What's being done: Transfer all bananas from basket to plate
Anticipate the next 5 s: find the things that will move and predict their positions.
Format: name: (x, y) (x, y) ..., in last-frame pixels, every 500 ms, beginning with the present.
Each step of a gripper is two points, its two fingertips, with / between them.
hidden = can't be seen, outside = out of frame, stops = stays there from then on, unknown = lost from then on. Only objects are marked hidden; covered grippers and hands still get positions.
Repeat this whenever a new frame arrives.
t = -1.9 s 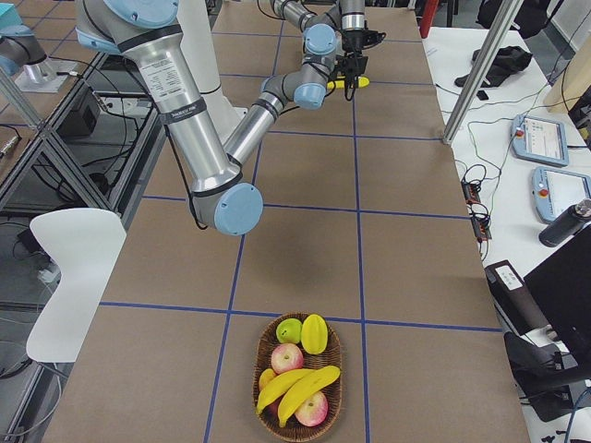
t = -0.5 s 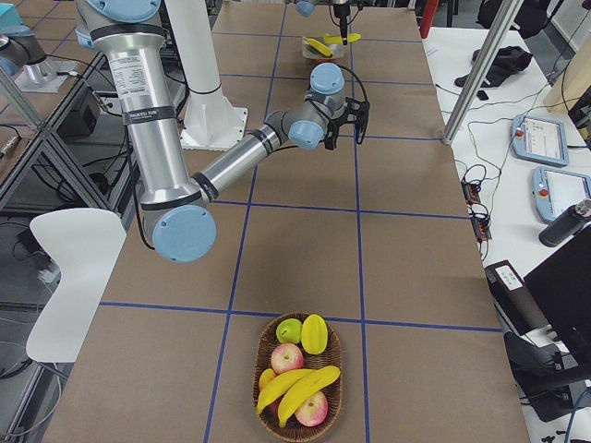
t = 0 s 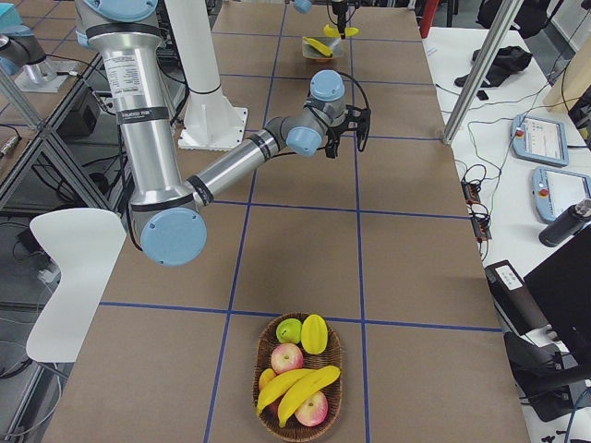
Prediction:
yellow banana: (340, 32) (337, 33) (335, 33) (332, 36) (329, 40) (326, 44) stops
robot's left gripper: (342, 33)/(341, 37) (341, 33)/(340, 37) (337, 37)/(336, 41) (334, 39)/(333, 43) (334, 35)/(331, 45) (333, 33)/(330, 43) (334, 34)/(334, 42) (335, 36)/(337, 43) (333, 39)/(335, 46) stops
robot's right gripper: (341, 132)/(335, 156) (340, 134)/(334, 158) (340, 136)/(333, 160) (340, 136)/(333, 160) (340, 136)/(333, 160) (340, 137)/(333, 162) (340, 167)/(332, 192) (333, 229)/(328, 258) (301, 297)/(305, 330) (267, 336)/(278, 368) (259, 354)/(277, 384)

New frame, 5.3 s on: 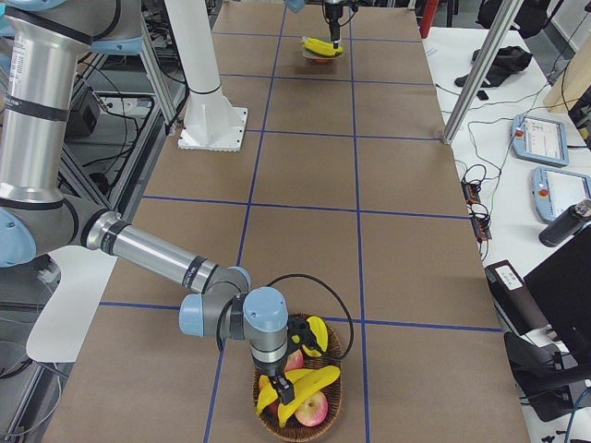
yellow banana: (281, 386) (281, 386) (281, 385) (283, 383) (293, 369) (304, 355) (323, 328) (347, 273) (361, 217) (360, 171) (359, 125)
yellow banana: (306, 390) (306, 390) (306, 390) (307, 390) (308, 380) (309, 371) stops
robot's left gripper: (331, 42)/(333, 49) (331, 42)/(333, 49) (331, 42)/(333, 49) (331, 42)/(333, 49) (331, 42)/(333, 49) (331, 42)/(333, 49) (331, 43)/(334, 50) (333, 44)/(336, 50) (338, 46)/(343, 52) (339, 58)/(347, 59) (340, 70)/(351, 68)
robot's right gripper: (264, 368)/(282, 397) (267, 372)/(282, 401) (266, 374)/(279, 400) (271, 379)/(278, 393) (277, 366)/(284, 379) (284, 352)/(291, 366) (298, 333)/(305, 347) (329, 275)/(333, 289) (346, 199)/(348, 212) (344, 134)/(344, 146) (337, 101)/(337, 112)

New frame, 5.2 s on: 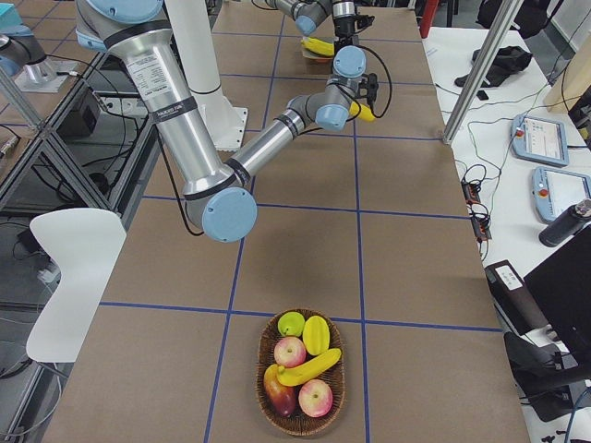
yellow banana: (358, 111) (354, 101) (349, 91) (346, 83) (346, 81) (344, 80) (343, 80) (342, 79) (342, 79) (340, 69) (339, 55)
robot's left gripper: (341, 71)/(351, 69) (342, 76)/(354, 72) (344, 80)/(357, 76) (343, 82)/(357, 78) (341, 83)/(355, 80) (340, 84)/(353, 81) (340, 86)/(351, 83) (342, 87)/(348, 85) (342, 86)/(348, 85) (342, 77)/(346, 77) (347, 52)/(350, 52)
robot's right gripper: (334, 97)/(334, 108) (328, 88)/(327, 99) (322, 80)/(322, 91) (322, 74)/(321, 86) (323, 73)/(323, 84) (321, 72)/(321, 83) (320, 70)/(320, 81) (321, 70)/(320, 82) (318, 67)/(318, 93) (321, 90)/(320, 116) (331, 119)/(329, 145)

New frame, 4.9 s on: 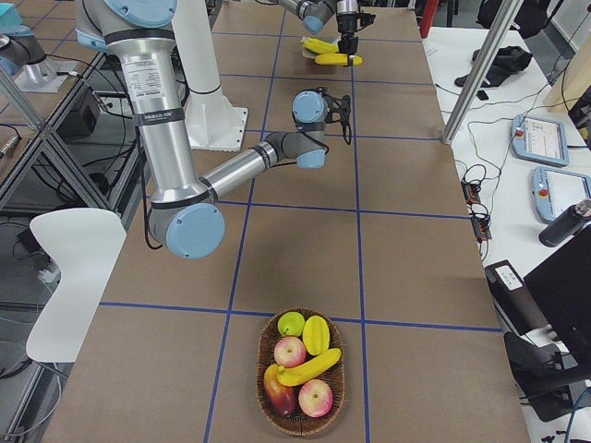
yellow banana: (338, 60) (342, 39) (343, 29) (341, 27) (338, 29) (334, 34) (330, 39) stops
robot's left gripper: (346, 56)/(350, 56) (347, 40)/(348, 41) (347, 31)/(347, 34) (345, 26)/(345, 32) (342, 31)/(341, 37) (338, 35)/(337, 41) (337, 35)/(336, 42) (337, 30)/(335, 43) (336, 30)/(335, 42) stops
robot's right gripper: (329, 112)/(327, 138) (334, 148)/(333, 174) (343, 179)/(344, 206) (350, 197)/(353, 225) (350, 198)/(353, 226) (350, 197)/(352, 225) (350, 196)/(353, 224) (351, 193)/(353, 221) (347, 201)/(347, 230) (335, 239)/(334, 270) (320, 290)/(326, 323)

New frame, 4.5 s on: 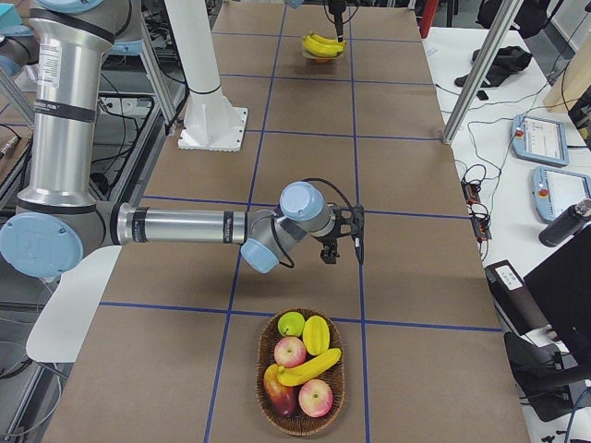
robot's left gripper: (337, 33)/(338, 43) (336, 35)/(338, 44) (334, 37)/(336, 47) (331, 42)/(333, 51) (331, 43)/(333, 52) (331, 43)/(334, 53) (329, 47)/(333, 56) (328, 49)/(332, 58) (328, 47)/(331, 56) stops
robot's right gripper: (335, 236)/(334, 267) (321, 289)/(326, 322) (306, 316)/(317, 349) (307, 333)/(323, 365) (298, 340)/(314, 372) (294, 345)/(310, 375) (293, 347)/(312, 374) (287, 351)/(306, 379) (279, 357)/(296, 386) stops

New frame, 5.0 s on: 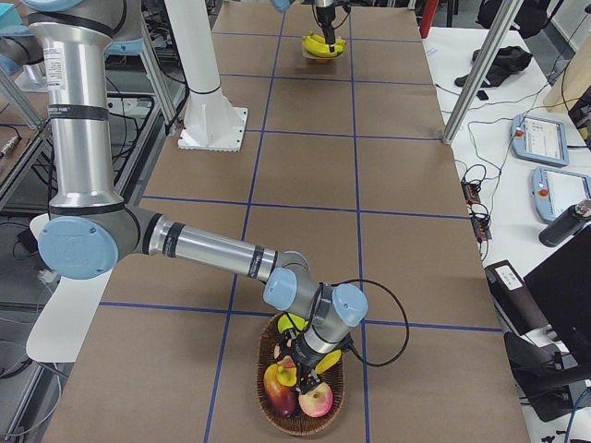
yellow banana: (309, 369) (311, 369) (314, 368) (335, 334) (359, 293) (380, 250) (365, 194) (351, 147) (345, 128) (339, 110) (336, 101)
robot's left gripper: (326, 45)/(330, 53) (326, 45)/(330, 53) (326, 46)/(331, 53) (326, 46)/(331, 53) (328, 47)/(332, 53) (332, 51)/(337, 58) (339, 56)/(345, 62) (346, 62)/(354, 68) (352, 71)/(361, 73) (358, 76)/(365, 71) (356, 81)/(362, 73)
robot's right gripper: (278, 361)/(292, 387) (280, 369)/(287, 382) (286, 369)/(293, 382) (308, 355)/(315, 368) (339, 308)/(347, 321) (352, 234)/(358, 244) (341, 178)/(346, 186) (329, 147)/(334, 154) (321, 124)/(325, 131) (317, 104)/(320, 112) (310, 91)/(313, 100)

